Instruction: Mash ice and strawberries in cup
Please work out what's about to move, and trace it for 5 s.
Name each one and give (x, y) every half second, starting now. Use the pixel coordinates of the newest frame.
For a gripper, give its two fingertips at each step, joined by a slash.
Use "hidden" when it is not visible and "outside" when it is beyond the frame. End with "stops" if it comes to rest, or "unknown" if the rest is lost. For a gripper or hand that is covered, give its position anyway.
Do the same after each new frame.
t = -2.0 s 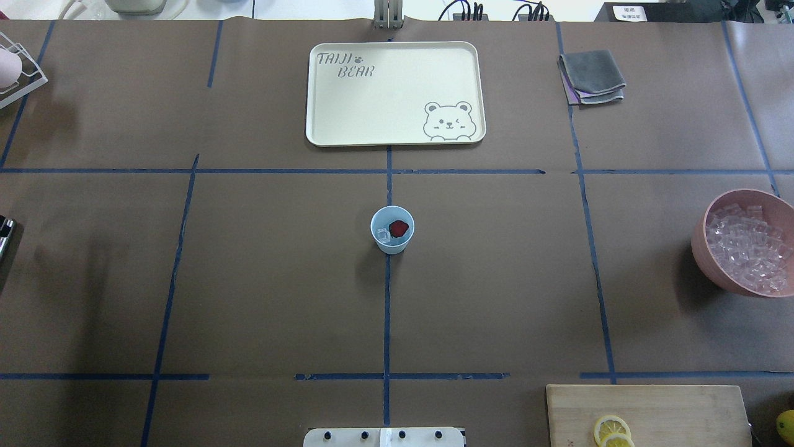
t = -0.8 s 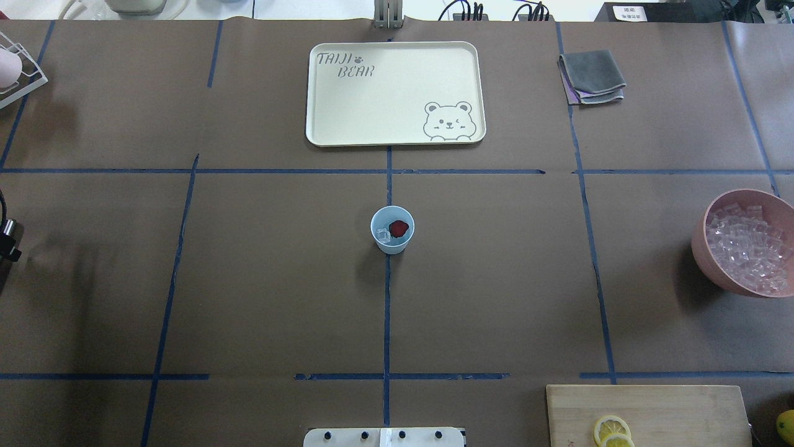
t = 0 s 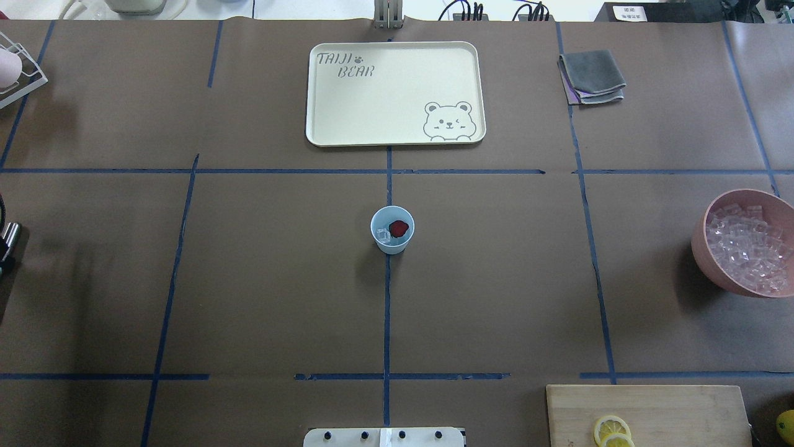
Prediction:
steel muddler with black tip: (2, 252) (38, 243) (129, 188) (296, 175) (373, 177) (393, 180) (389, 179) (397, 194) (400, 197) (398, 204) (398, 204)
robot's left gripper: outside/(10, 266) (37, 233)/(49, 234) (137, 175)/(149, 179) (301, 156)/(312, 165) (385, 162)/(398, 173) (394, 162)/(406, 173) (389, 166)/(402, 177) (397, 177)/(410, 188) (400, 183)/(412, 194) (398, 190)/(410, 201) (398, 191)/(410, 201)

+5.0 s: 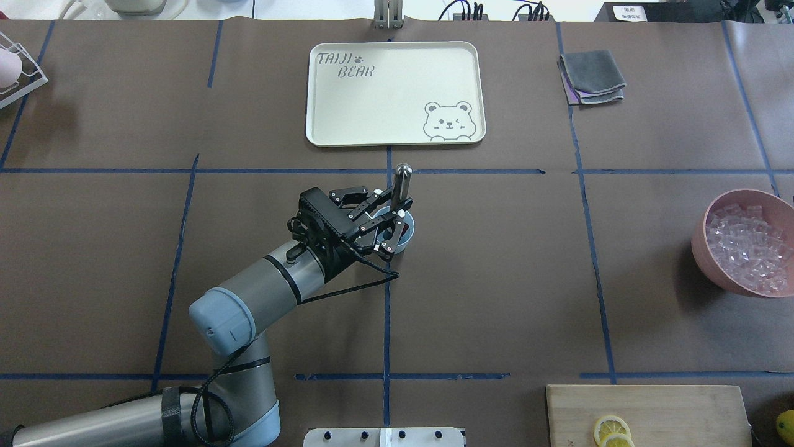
steel muddler with black tip: (398, 204) (403, 196) (400, 175) (318, 184) (236, 193) (96, 205) hidden hidden hidden hidden (1, 224)
robot's left gripper: (399, 190)/(411, 201) (410, 172)/(423, 184) (382, 162)/(397, 175) (295, 187)/(309, 197) (174, 168)/(188, 174) (47, 187)/(60, 189) outside outside outside outside outside/(1, 247)

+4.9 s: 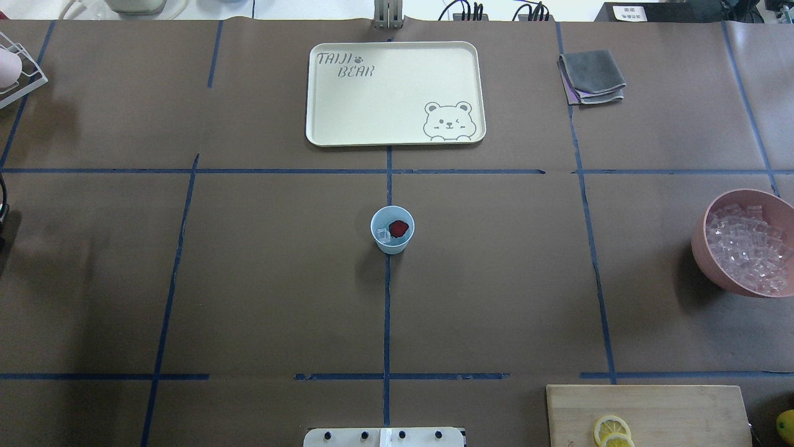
robot's left gripper: outside outside/(3, 249) outside/(5, 249) outside/(14, 243) outside outside outside outside outside outside outside

